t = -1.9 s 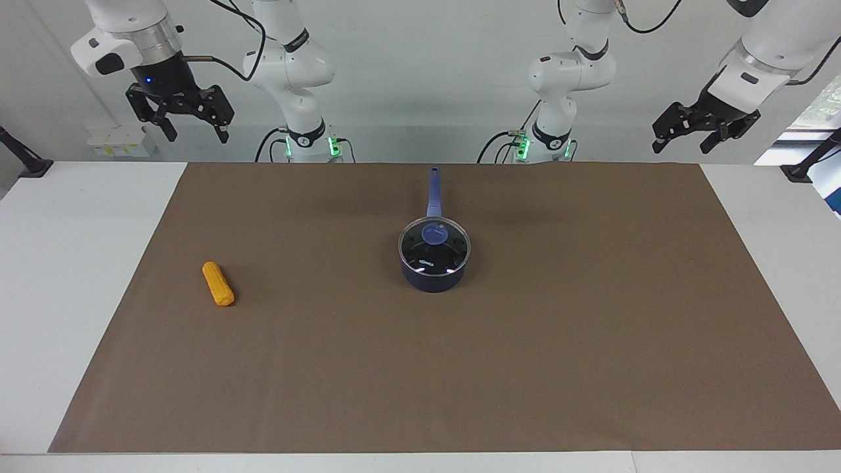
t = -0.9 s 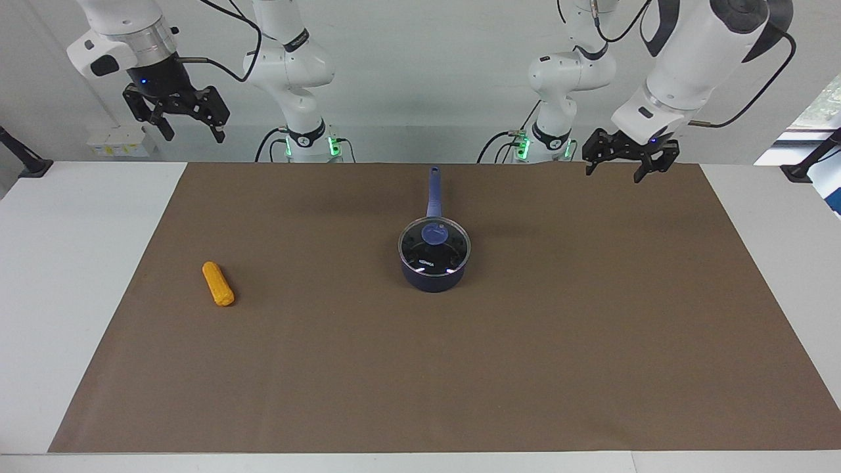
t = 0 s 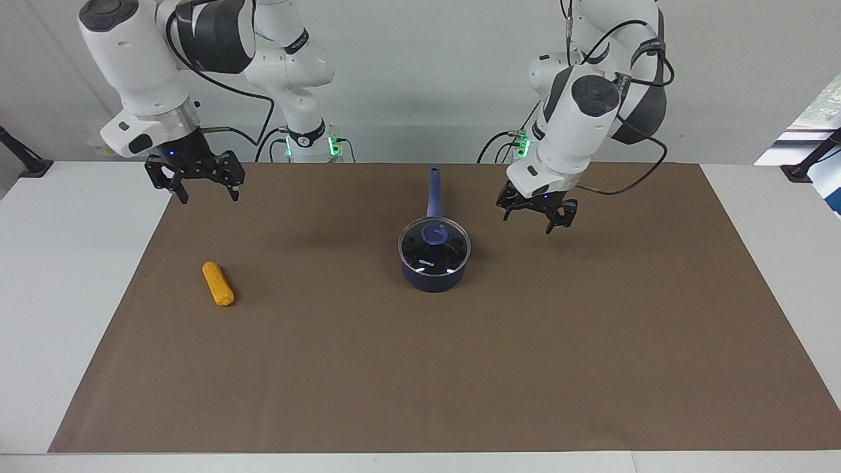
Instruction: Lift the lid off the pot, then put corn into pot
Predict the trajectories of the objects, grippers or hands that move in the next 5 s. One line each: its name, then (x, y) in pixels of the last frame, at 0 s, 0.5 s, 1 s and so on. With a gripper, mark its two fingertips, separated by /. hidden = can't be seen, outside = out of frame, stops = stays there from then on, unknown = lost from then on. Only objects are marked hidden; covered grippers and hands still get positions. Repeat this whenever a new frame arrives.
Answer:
yellow corn cob: (218, 284) (218, 284) (218, 284) (218, 284) (217, 285) (216, 287) (215, 286) (219, 270) (270, 242) (353, 235) (416, 245)
glass lid with blue knob: (435, 244) (435, 244) (435, 244) (435, 244) (432, 244) (429, 244) (441, 235) (488, 248) (546, 256) (587, 256) (615, 272)
robot's left gripper: (508, 219)/(547, 231) (457, 234)/(495, 239) (426, 235)/(463, 237) (419, 238)/(457, 239) (416, 238)/(452, 239) (422, 240)/(445, 241) (433, 227)/(458, 227) (481, 241)/(506, 242) (545, 249)/(571, 252) (583, 250)/(608, 254) (613, 266)/(637, 271)
robot's right gripper: (187, 201)/(234, 198) (189, 261)/(233, 247) (189, 293)/(226, 273) (197, 299)/(231, 278) (198, 299)/(231, 279) (212, 295)/(225, 288) (212, 295)/(226, 287) (215, 274)/(231, 269) (269, 242)/(286, 240) (348, 233)/(364, 233) (411, 247)/(427, 248)

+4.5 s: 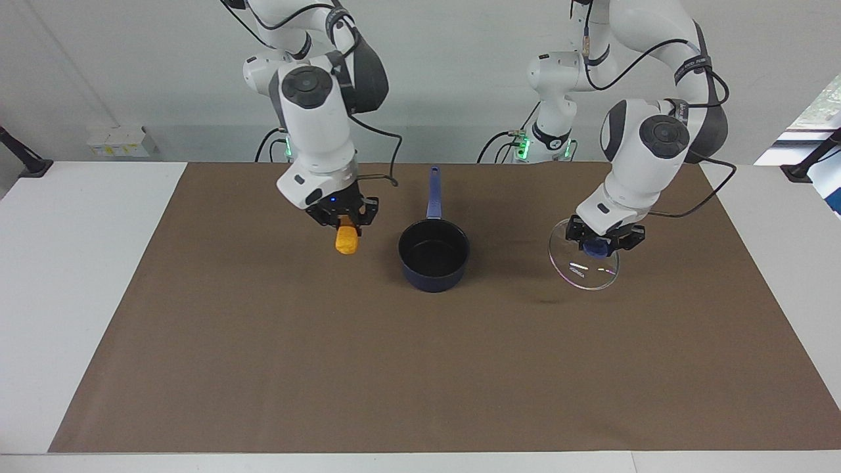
yellow corn cob: (347, 234) (414, 244) (441, 255) stops
glass lid with blue knob: (585, 255) (614, 271) (629, 281) stops
robot's left gripper: (579, 249)/(605, 253) (610, 264)/(634, 270) (623, 271)/(656, 279) (633, 267)/(674, 275) (649, 252)/(691, 255) (662, 204)/(704, 203) (662, 179)/(705, 179) (655, 185)/(699, 186) (652, 183)/(698, 184) (652, 181)/(698, 182) (647, 176)/(692, 178)
robot's right gripper: (340, 234)/(356, 234) (407, 245)/(422, 246) (435, 256)/(450, 257) (428, 256)/(442, 257) (434, 258)/(448, 259) (428, 258)/(450, 259) (416, 256)/(452, 258) (345, 240)/(386, 243) (267, 194)/(313, 196) (210, 147)/(258, 148) (179, 135)/(225, 137)

